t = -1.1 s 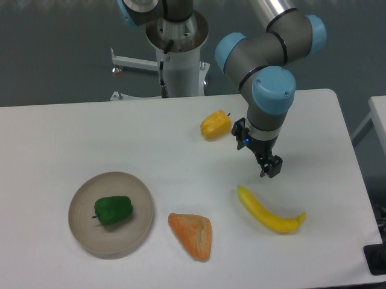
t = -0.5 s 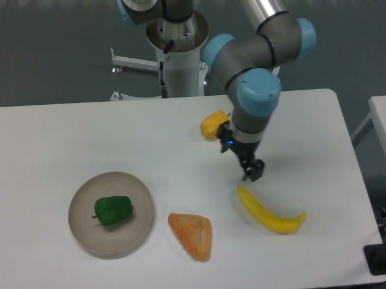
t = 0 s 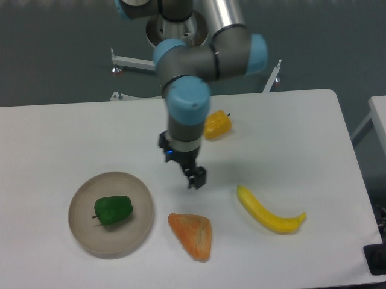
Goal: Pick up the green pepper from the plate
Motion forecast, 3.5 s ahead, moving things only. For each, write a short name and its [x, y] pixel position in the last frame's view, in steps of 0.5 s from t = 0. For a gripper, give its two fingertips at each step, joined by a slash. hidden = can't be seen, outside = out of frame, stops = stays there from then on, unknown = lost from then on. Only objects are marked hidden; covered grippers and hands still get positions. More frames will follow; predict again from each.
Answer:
green pepper: [113, 210] [113, 210] [113, 210] [112, 210] [125, 195] [170, 171] [218, 158] [248, 153]
gripper: [192, 185]/[170, 161] [147, 205]/[126, 181] [125, 214]/[106, 189] [117, 221]/[103, 201] [114, 205]/[109, 199] [177, 172]/[170, 167] [228, 156]/[222, 151] [253, 155]/[249, 149]

